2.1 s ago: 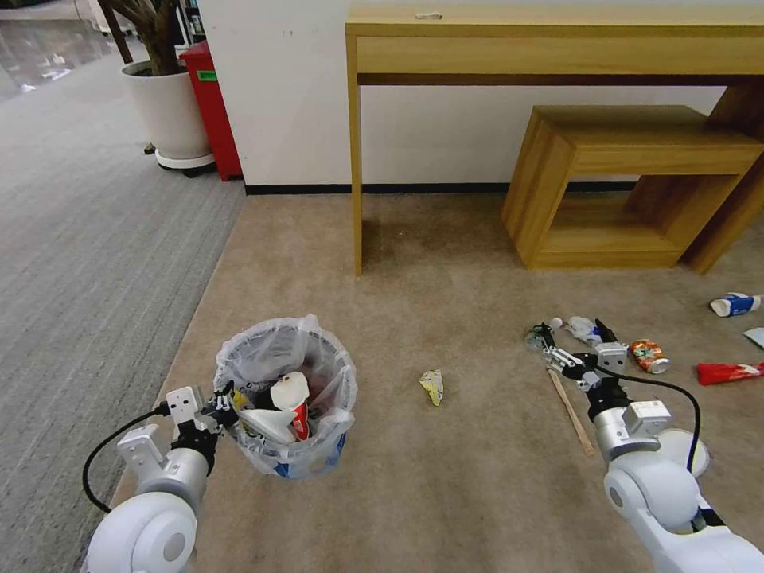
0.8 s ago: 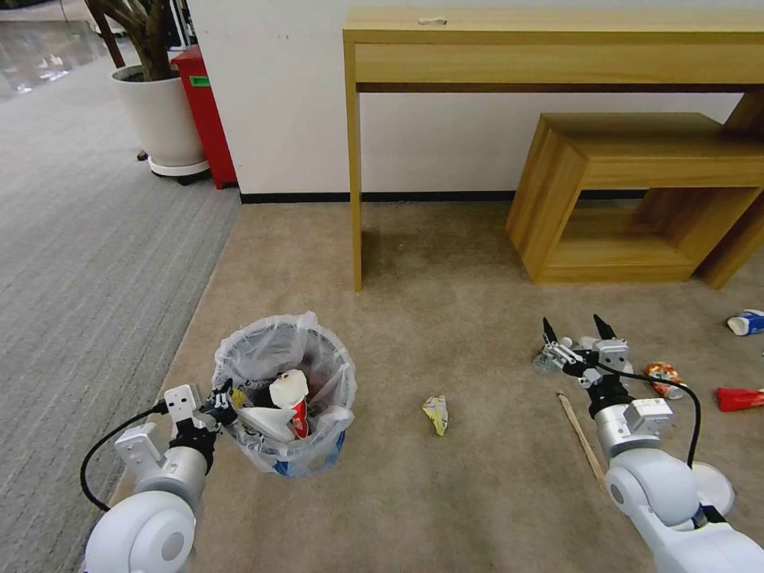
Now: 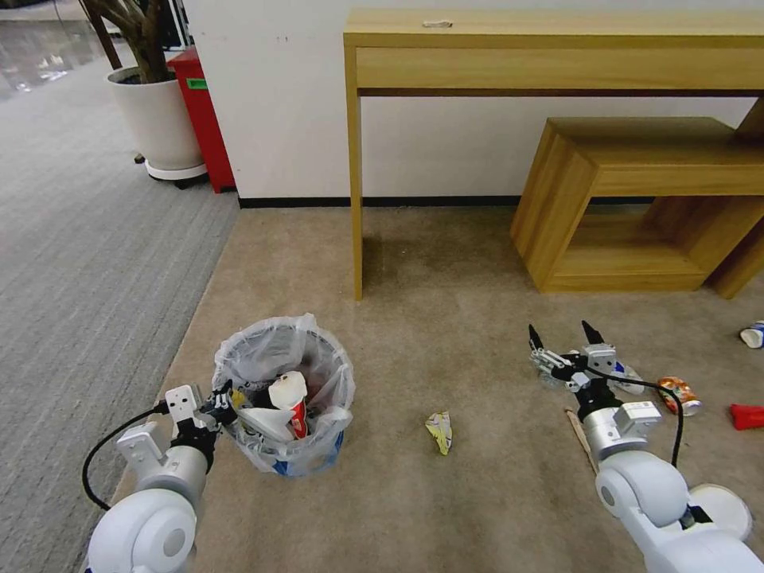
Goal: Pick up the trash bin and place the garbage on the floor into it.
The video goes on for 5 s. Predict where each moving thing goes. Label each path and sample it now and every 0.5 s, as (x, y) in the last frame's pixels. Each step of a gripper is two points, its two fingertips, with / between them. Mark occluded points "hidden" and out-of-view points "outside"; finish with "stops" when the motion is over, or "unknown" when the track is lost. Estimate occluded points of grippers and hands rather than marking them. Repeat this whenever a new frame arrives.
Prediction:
robot's right gripper: (590, 321)/(536, 325) (575, 322)/(524, 326) (523, 344)/(479, 350) (474, 380)/(438, 393) (460, 420)/(424, 433) (472, 431)/(437, 443) (482, 431)/(447, 442) (483, 433)/(450, 443) (475, 434)/(443, 444) (466, 430)/(435, 440) (462, 431)/(433, 440)

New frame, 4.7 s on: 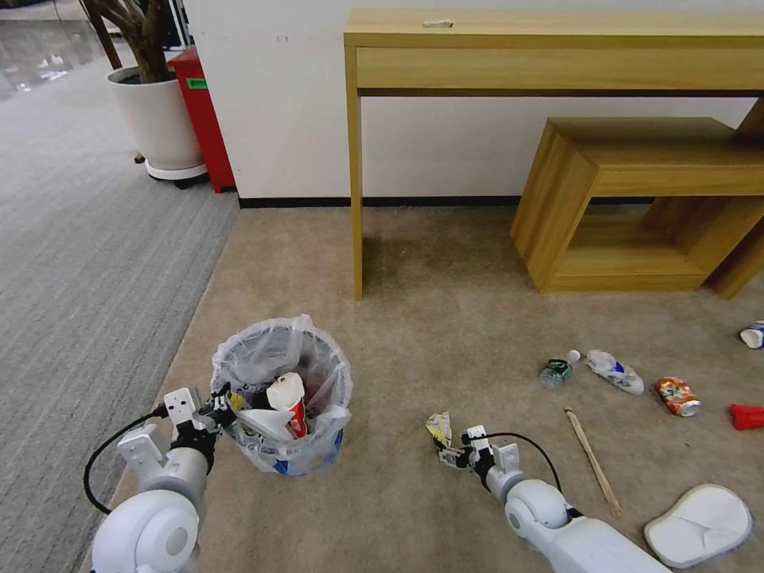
crumpled yellow wrapper: (441, 431) (441, 431) (441, 431) (441, 431) (441, 431) (441, 431) (441, 430) (446, 421) (455, 403) (465, 386) (449, 366)
robot's right gripper: (466, 431)/(435, 441) (461, 430)/(432, 440) (458, 431)/(430, 440) (459, 431)/(434, 439) (455, 431)/(430, 440) (453, 429)/(430, 438) (452, 430)/(434, 437) (446, 433)/(440, 435) (449, 431)/(449, 431) (466, 404)/(466, 404) (456, 367)/(455, 367)

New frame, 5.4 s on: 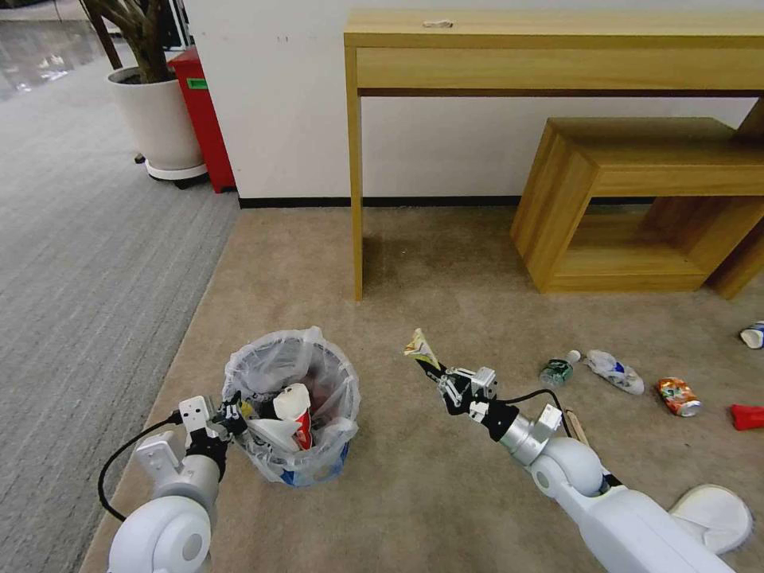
blue trash bin with plastic liner: (292, 407) (299, 417) (304, 427) (302, 428) (298, 426) (296, 423) (294, 420) stops
crumpled yellow wrapper: (421, 350) (397, 346) (361, 344) (314, 351) (291, 363) (286, 373) (281, 384) (277, 394) (274, 403) (300, 418) (312, 428)
robot's left gripper: (239, 396)/(240, 395) (246, 401)/(247, 401) (253, 407)/(254, 407) (248, 410)/(249, 410) (243, 408)/(244, 408) (242, 405)/(243, 405) stops
robot's right gripper: (419, 359)/(419, 359) (394, 359)/(394, 359) (363, 360)/(363, 361) (309, 361)/(309, 362) (292, 375)/(292, 375) (301, 379)/(301, 379) (293, 393)/(293, 394) (282, 402)/(282, 403) (282, 409)/(282, 409) (287, 403)/(282, 434) (289, 386)/(278, 446)

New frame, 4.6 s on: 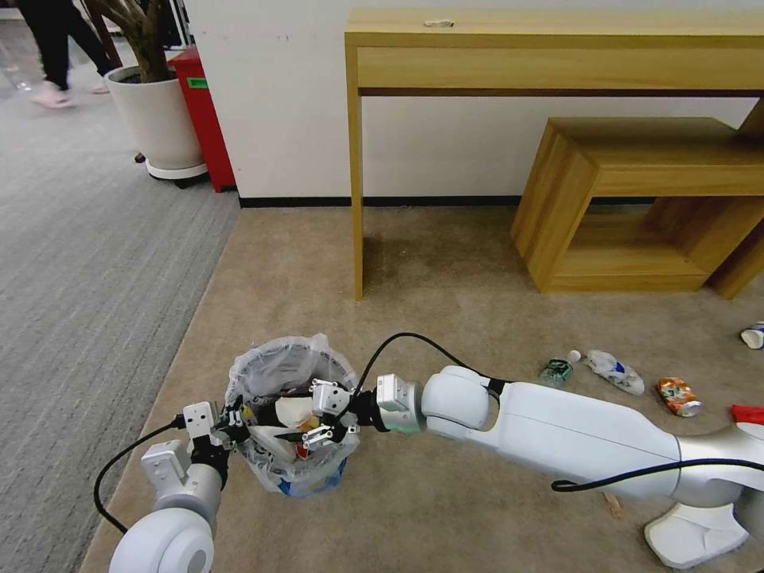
blue trash bin with plastic liner: (294, 415) (292, 415) (291, 415) (290, 413) (288, 411) (285, 406) (291, 401) stops
robot's right gripper: (287, 399)/(280, 437) (289, 382)/(276, 442) (275, 339)/(248, 398) (268, 292)/(226, 346) (335, 234)/(287, 262) (465, 214)/(415, 220) (586, 250)/(533, 243) (622, 282)/(567, 275) (622, 298)/(572, 291) (619, 306)/(573, 300) (622, 309)/(575, 303)

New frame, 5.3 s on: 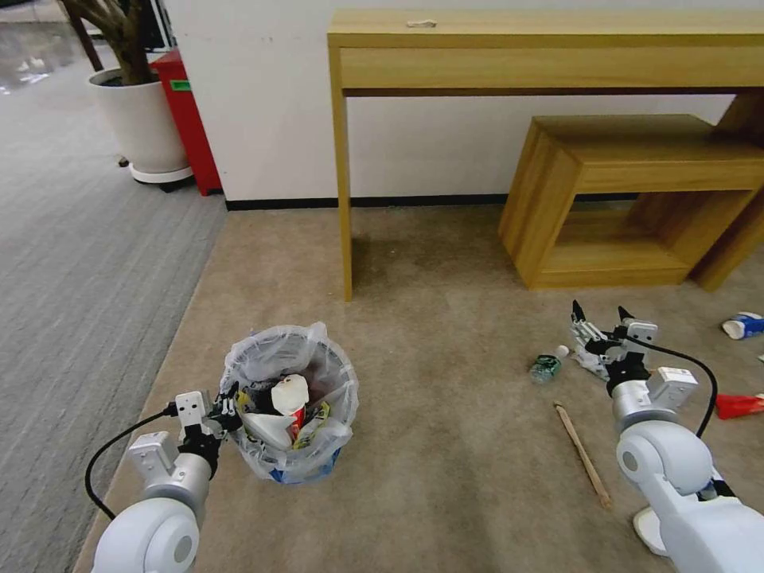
blue trash bin with plastic liner: (291, 404) (291, 404) (290, 404) (289, 403) (288, 402) (285, 400) (281, 396) (279, 394) (278, 393) stops
crumpled yellow wrapper: (313, 423) (313, 423) (312, 423) (311, 422) (309, 421) (307, 418) (305, 414) (303, 411) (303, 410) stops
robot's left gripper: (237, 386)/(238, 386) (237, 386)/(238, 386) (236, 386)/(237, 386) (235, 386)/(236, 386) (234, 386)/(235, 386) (230, 384)/(231, 384) (226, 381)/(227, 381) (225, 380)/(226, 379) (225, 380)/(226, 380) (221, 378)/(222, 378) (218, 378)/(219, 378)

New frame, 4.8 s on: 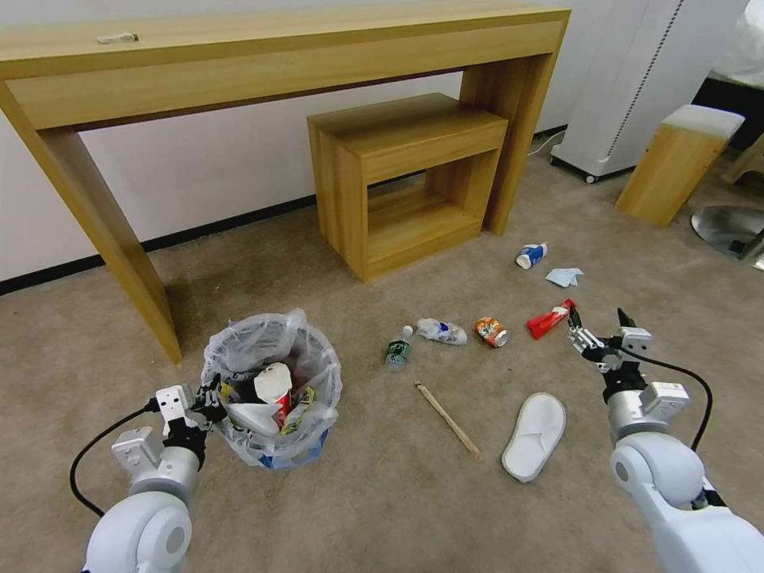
blue trash bin with plastic liner: (273, 389) (273, 389) (273, 389) (271, 388) (269, 389) (267, 390) (265, 392) stops
crumpled yellow wrapper: (298, 407) (298, 407) (298, 406) (296, 406) (294, 407) (291, 408) (289, 409) stops
robot's right gripper: (619, 311)/(572, 308) (617, 309)/(573, 306) (617, 310)/(573, 307) (615, 313)/(572, 309) (617, 320)/(564, 316) (605, 357)/(555, 352) (606, 393)/(554, 386) (604, 435)/(551, 427) (597, 468)/(543, 460) (588, 477)/(536, 469) (581, 464)/(534, 453)

